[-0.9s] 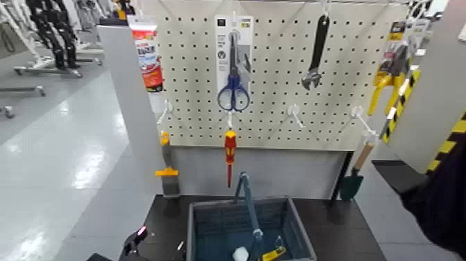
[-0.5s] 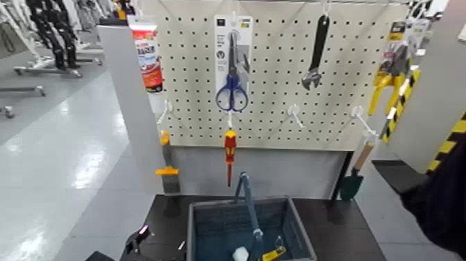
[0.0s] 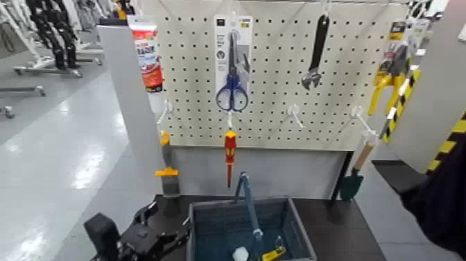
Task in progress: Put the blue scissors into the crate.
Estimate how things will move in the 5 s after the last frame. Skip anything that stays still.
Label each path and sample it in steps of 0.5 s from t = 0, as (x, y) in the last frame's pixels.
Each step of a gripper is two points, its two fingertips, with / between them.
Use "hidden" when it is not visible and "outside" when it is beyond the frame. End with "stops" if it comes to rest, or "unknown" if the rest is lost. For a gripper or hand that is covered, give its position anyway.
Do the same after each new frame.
blue scissors on white card: (234, 64) (234, 64) (234, 64) (234, 64) (234, 64) (234, 64) (233, 63) (231, 60) (233, 53) (236, 42) (242, 50)
robot's left gripper: (158, 207)/(190, 223) (175, 172)/(201, 189) (184, 140)/(207, 158) (195, 110)/(218, 130) (202, 86)/(225, 107) (211, 66)/(233, 89) (226, 56)/(240, 72) (236, 61)/(237, 62) (234, 58)/(235, 59) (241, 41)/(241, 42) (252, 44)/(253, 45)

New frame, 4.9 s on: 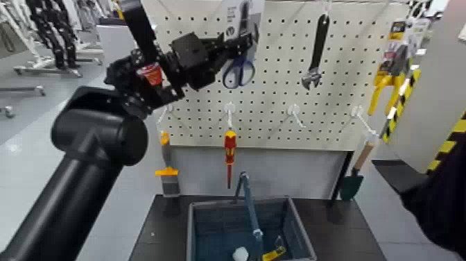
blue scissors on white card: (241, 39) (246, 91) (245, 135) (238, 159) (233, 173) (227, 189) (224, 207) (227, 233) (225, 233) (234, 228) (234, 228)
robot's left gripper: (249, 37)/(249, 38) (259, 96)/(260, 96) (251, 136)/(251, 136) (243, 157)/(244, 158) (238, 168)/(239, 168) (231, 183)/(231, 183) (230, 201)/(230, 201) (226, 209)/(233, 214) (215, 203)/(231, 219) (197, 190)/(223, 212) (166, 216)/(201, 233)

